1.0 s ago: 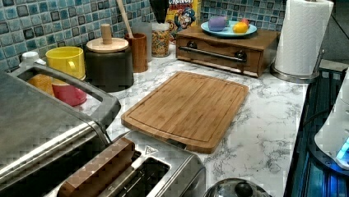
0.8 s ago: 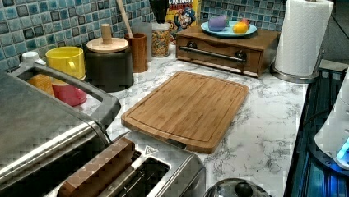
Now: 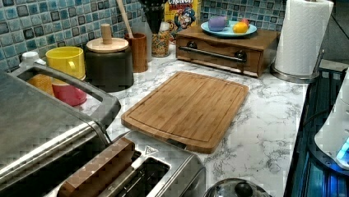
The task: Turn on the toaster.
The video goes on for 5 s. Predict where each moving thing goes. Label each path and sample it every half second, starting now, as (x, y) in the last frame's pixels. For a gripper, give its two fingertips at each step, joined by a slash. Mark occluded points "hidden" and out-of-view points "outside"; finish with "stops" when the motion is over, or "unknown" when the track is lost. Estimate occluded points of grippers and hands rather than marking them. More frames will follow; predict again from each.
black robot gripper: (154, 33)/(157, 32) (144, 57)/(147, 55) (154, 70)/(157, 69) (169, 75)/(172, 73) (167, 91)/(170, 89) (182, 116)/(185, 114) (184, 133)/(187, 131) (182, 137)/(185, 135) (168, 133)/(172, 131) (164, 137)/(168, 134) (167, 145)/(171, 143)

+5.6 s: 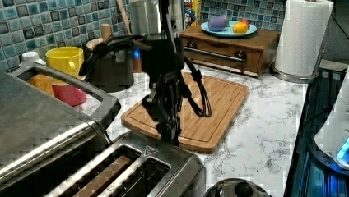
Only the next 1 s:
black robot gripper: (171, 156)/(174, 153) (168, 162)/(172, 160) (167, 166)/(170, 163)

